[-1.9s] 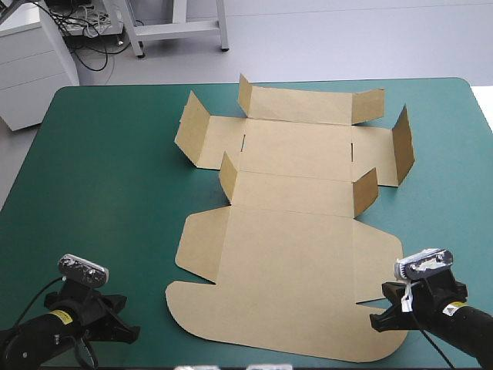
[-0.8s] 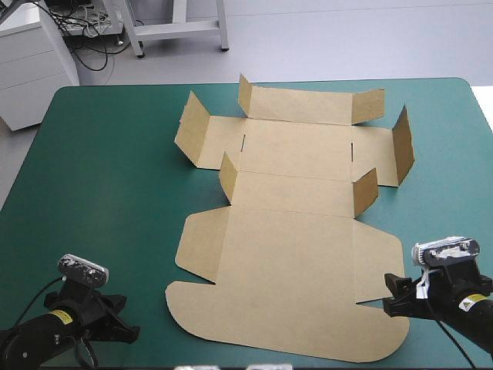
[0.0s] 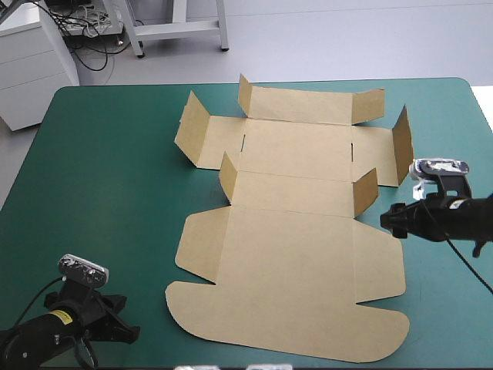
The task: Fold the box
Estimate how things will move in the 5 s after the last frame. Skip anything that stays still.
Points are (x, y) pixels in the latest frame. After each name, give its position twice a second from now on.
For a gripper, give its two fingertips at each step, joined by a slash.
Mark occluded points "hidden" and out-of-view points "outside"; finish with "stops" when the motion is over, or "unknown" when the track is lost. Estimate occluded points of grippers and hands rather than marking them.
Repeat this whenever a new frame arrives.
brown cardboard box: (294, 222) (294, 222) (294, 222) (292, 219) (302, 208) (280, 199) (272, 202) (265, 206) (267, 210) stops
right gripper: (393, 206)/(397, 235) (373, 165)/(370, 183) (351, 187)/(377, 193) (354, 189)/(359, 191) (352, 154)/(356, 157) (313, 129)/(317, 126) (289, 136)/(291, 133) (268, 144)/(268, 140) (269, 152)/(270, 144) (289, 136)/(292, 124) (328, 143)/(333, 130)

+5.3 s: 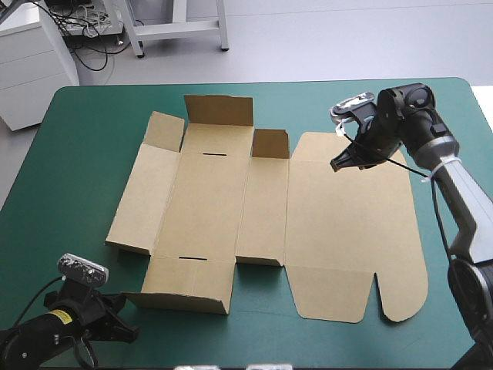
brown cardboard box: (267, 211) (267, 211) (267, 211) (267, 211) (267, 211) (268, 211) (268, 211) (268, 211) (269, 210) (283, 194) (300, 197)
left gripper: (123, 299)/(128, 314) (113, 267)/(116, 283) (132, 219)/(131, 229) (150, 185)/(147, 192) (126, 194)/(105, 205) (137, 201)/(115, 213) (153, 208)/(133, 221) (157, 213)/(145, 222) (154, 212)/(151, 215) (170, 174)/(167, 178) (197, 138)/(194, 141)
right gripper: (357, 155)/(361, 141) (391, 217)/(395, 206) (414, 252)/(416, 242) (418, 257)/(420, 247) (417, 255)/(419, 245) (417, 255)/(419, 244) (417, 255)/(419, 244) (417, 255)/(419, 244) (417, 255)/(419, 244) (417, 253)/(419, 242) (420, 247)/(421, 234)

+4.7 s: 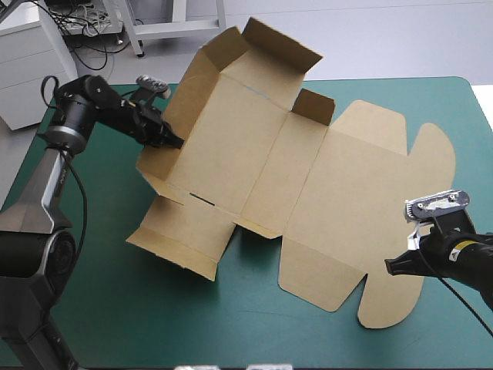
brown cardboard box: (294, 180) (305, 213) (310, 236) (279, 248) (264, 246) (258, 257) (253, 264) stops
left gripper: (183, 142)/(180, 147) (211, 135)/(207, 134) (231, 143)/(228, 139) (228, 155)/(226, 150) (223, 155)/(222, 149) (221, 174)/(220, 167) (219, 185)/(218, 178) stops
right gripper: (417, 251)/(419, 240) (423, 242)/(422, 228) (436, 231)/(434, 215) (441, 222)/(439, 205) (440, 215)/(438, 199) (436, 204)/(435, 189) (420, 180)/(418, 163) (398, 150)/(395, 129) (378, 134)/(375, 112) (366, 157)/(365, 143) (364, 175)/(362, 164)

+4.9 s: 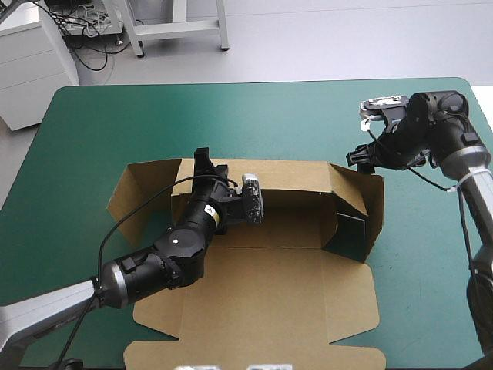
brown cardboard box: (252, 264) (247, 266) (243, 260) (240, 254) stops
left gripper: (218, 185)/(217, 178) (220, 184)/(219, 177) (211, 178)/(210, 171) (203, 172)/(201, 165) (205, 172)/(204, 165) stops
right gripper: (362, 171)/(361, 160) (368, 185)/(364, 173) (375, 164)/(370, 151) (382, 143)/(377, 129) (380, 120)/(377, 107) (353, 136)/(353, 126) (342, 160)/(343, 153) (337, 181)/(338, 175) (322, 202)/(324, 197) (309, 208)/(311, 203) (297, 215)/(298, 210)

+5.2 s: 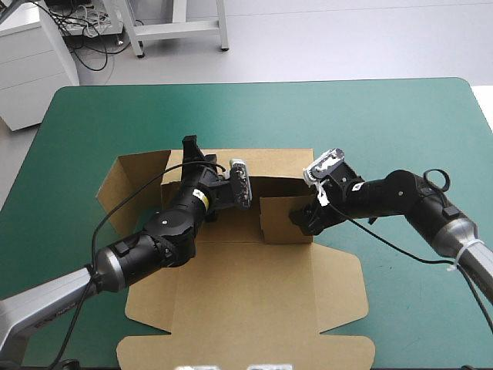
brown cardboard box: (237, 256) (238, 256) (238, 256) (242, 255) (284, 254) (297, 233) (303, 229) (303, 233) (298, 248) (294, 247) (293, 232)
left gripper: (207, 174)/(206, 167) (207, 176)/(206, 170) (208, 182)/(208, 171) (216, 217)/(214, 165) (247, 219)/(241, 153) (253, 223)/(249, 173) (204, 185)/(201, 150) (140, 148)/(139, 126) (106, 174)/(100, 156) stops
right gripper: (290, 218)/(292, 214) (292, 213)/(293, 208) (304, 203)/(307, 196) (308, 198)/(312, 194) (321, 186)/(329, 184) (340, 164)/(347, 162) (351, 155)/(357, 154) (352, 159)/(358, 157) (352, 170)/(359, 169) (341, 161)/(347, 159) (330, 145)/(337, 143)

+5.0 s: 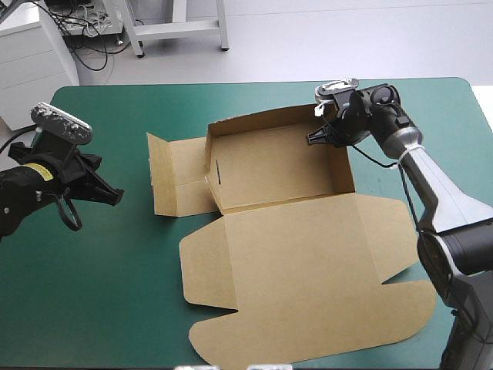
brown cardboard box: (293, 233) (292, 227) (289, 224) (288, 223) (287, 221) (294, 211) (303, 214) (307, 224) (305, 223) stops
left gripper: (106, 175)/(100, 159) (106, 175)/(100, 159) (106, 175)/(100, 159) (106, 176)/(100, 160) (106, 177)/(101, 161) (106, 179)/(102, 163) (107, 183)/(103, 168) stops
right gripper: (330, 145)/(337, 143) (323, 139)/(331, 138) (324, 122)/(333, 121) (324, 134)/(335, 131) (324, 146)/(337, 142) (333, 135)/(343, 132) (333, 129)/(343, 126) (326, 138)/(338, 136) (327, 145)/(338, 142) (328, 151)/(338, 148) (330, 150)/(340, 147)

